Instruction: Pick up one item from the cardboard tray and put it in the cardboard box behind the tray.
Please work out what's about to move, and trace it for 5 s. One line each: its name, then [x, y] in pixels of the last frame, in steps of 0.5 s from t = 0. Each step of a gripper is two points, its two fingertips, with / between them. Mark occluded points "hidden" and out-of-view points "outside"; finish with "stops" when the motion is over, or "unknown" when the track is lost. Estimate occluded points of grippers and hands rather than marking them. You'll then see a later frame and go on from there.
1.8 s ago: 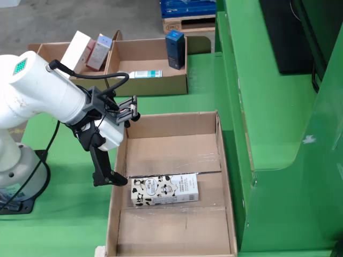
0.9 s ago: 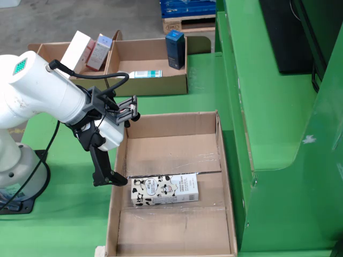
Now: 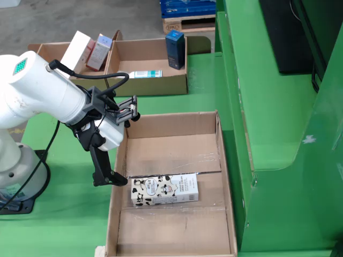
robot's right gripper: [125, 138]/[119, 189] [125, 138]/[119, 189] [125, 138]/[119, 189] [125, 138]/[119, 189] [125, 138]/[119, 189] [125, 138]/[119, 189] [125, 138]/[119, 189] [125, 138]/[119, 189] [137, 137]/[134, 186] [144, 142]/[142, 189] [148, 147]/[146, 194]

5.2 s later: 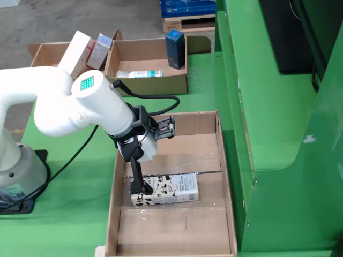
robot's right gripper: [149, 150]/[147, 197] [152, 156]/[149, 203] [152, 161]/[150, 207] [148, 168]/[147, 213] [148, 172]/[147, 217] [157, 174]/[158, 218] [161, 180]/[161, 224] [165, 178]/[165, 222] [166, 181]/[166, 221] [168, 188]/[169, 214] [169, 194]/[169, 211]

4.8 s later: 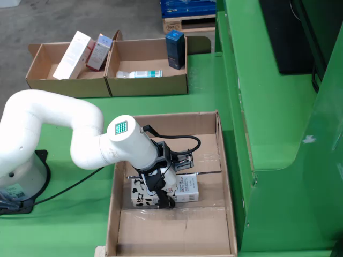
cow-print hand cream box: [165, 190] [165, 190] [165, 190] [164, 183] [165, 169] [164, 158] [163, 147] [167, 124] [175, 94] [182, 63] [164, 39]
robot's right gripper: [169, 194]/[169, 211] [169, 194]/[169, 211] [169, 193]/[170, 211] [168, 188]/[168, 206] [170, 175]/[170, 194] [172, 161]/[171, 181] [169, 147]/[169, 167] [173, 137]/[175, 156] [174, 127]/[179, 141] [187, 96]/[195, 105] [177, 29]/[186, 32]

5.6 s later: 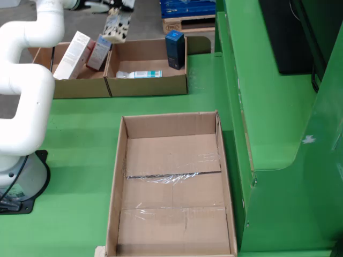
cow-print hand cream box: [120, 15] [119, 19] [121, 20] [122, 20] [123, 21] [123, 21] [123, 21] [123, 21] [124, 21] [129, 24] [138, 33]
robot's right gripper: [122, 14]/[132, 12] [122, 19]/[132, 16] [125, 21]/[135, 20] [126, 21]/[136, 20] [126, 21]/[136, 21] [126, 21]/[136, 21] [126, 21]/[136, 21] [126, 21]/[136, 21] [126, 21]/[136, 21] [135, 24]/[144, 24] [143, 35]/[153, 36]

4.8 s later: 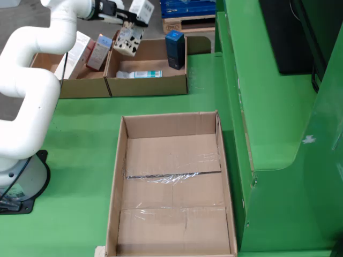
cow-print hand cream box: [133, 27] [142, 43] [145, 54] [145, 55] [145, 55] [145, 59] [145, 66] stops
robot's right gripper: [139, 27]/[148, 28] [146, 40]/[155, 41] [150, 54]/[159, 55] [150, 54]/[159, 55] [148, 54]/[159, 55] [142, 52]/[160, 55] [137, 51]/[160, 53] stops

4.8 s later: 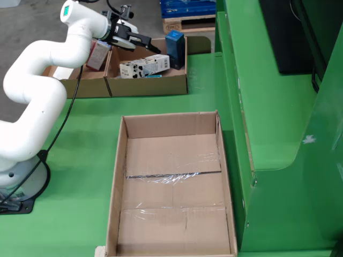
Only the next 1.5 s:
robot's right gripper: [138, 51]/[160, 54] [138, 44]/[161, 46] [139, 29]/[162, 32] [137, 17]/[160, 21]

